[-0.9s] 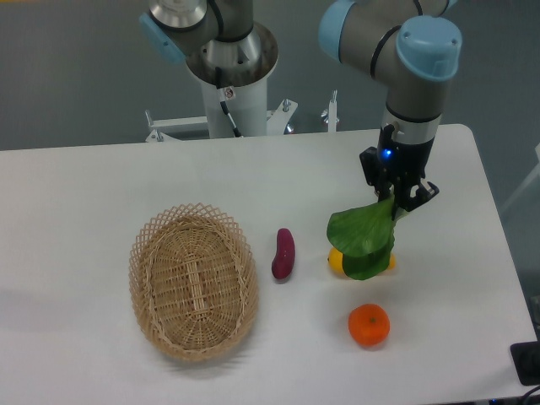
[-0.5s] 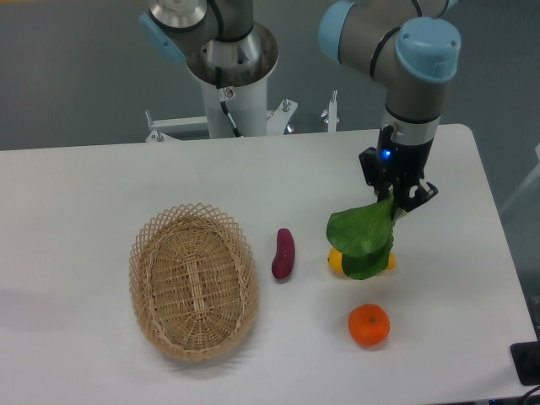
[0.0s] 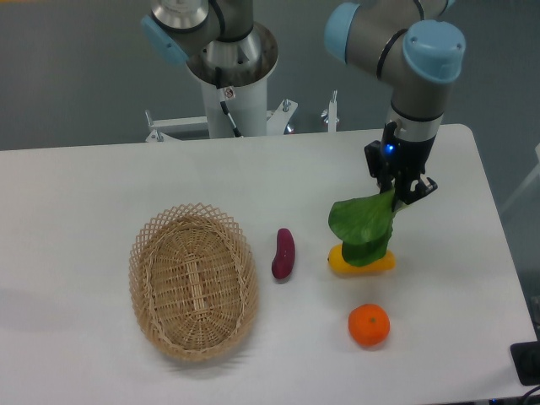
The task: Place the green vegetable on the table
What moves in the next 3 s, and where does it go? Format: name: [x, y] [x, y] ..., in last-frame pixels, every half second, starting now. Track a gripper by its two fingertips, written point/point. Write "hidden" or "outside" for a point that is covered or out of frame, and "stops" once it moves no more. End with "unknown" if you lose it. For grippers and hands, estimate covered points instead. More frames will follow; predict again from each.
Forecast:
green leafy bok choy: [366, 225] [374, 224] [381, 222] [388, 221] stops
gripper: [397, 208]/[384, 197] [412, 186]/[402, 175] [428, 209]/[420, 197] [419, 216]/[411, 204] [426, 225]/[405, 192] [441, 220]/[410, 190] [467, 218]/[428, 191]

